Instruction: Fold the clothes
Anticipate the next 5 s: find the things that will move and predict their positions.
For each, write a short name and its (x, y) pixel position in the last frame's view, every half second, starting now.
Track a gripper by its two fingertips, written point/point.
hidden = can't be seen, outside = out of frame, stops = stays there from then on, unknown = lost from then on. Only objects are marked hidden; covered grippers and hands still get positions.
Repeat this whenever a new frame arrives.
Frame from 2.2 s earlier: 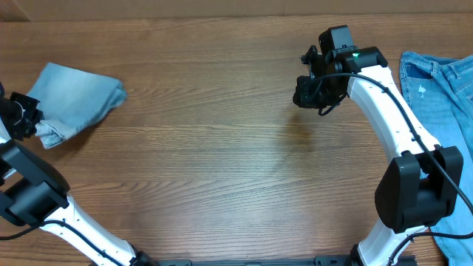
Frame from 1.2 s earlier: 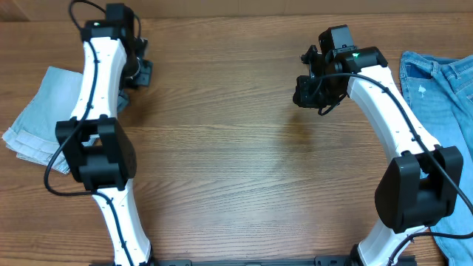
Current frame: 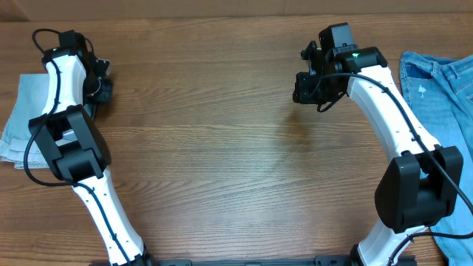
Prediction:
folded light blue jeans: (53, 120) (53, 120) (46, 120) (42, 120) stops
robot's left gripper: (101, 104)/(102, 105) (92, 119)/(95, 119) (84, 120)/(87, 120) (82, 124)/(85, 123) (118, 113)/(120, 113) (160, 74)/(194, 80) stops
robot's right gripper: (294, 97)/(298, 98) (293, 96)/(298, 96) (293, 94)/(298, 94) (292, 92)/(298, 92) (279, 91)/(310, 93) (282, 92)/(313, 93) (282, 92)/(313, 93) (282, 92)/(313, 93) (302, 67)/(342, 64) (369, 184)/(419, 165) (328, 156)/(368, 138)

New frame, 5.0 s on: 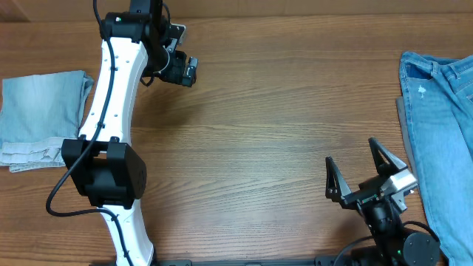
robot's left gripper: (160, 74)/(194, 80) (160, 74)/(194, 80) (160, 74)/(194, 80) (152, 51)/(196, 66) (119, 119)/(172, 139) (156, 138)/(195, 154) (142, 146)/(182, 154) (127, 156)/(168, 157) stops
robot's right gripper: (328, 156)/(368, 138) (319, 157)/(354, 146) stops

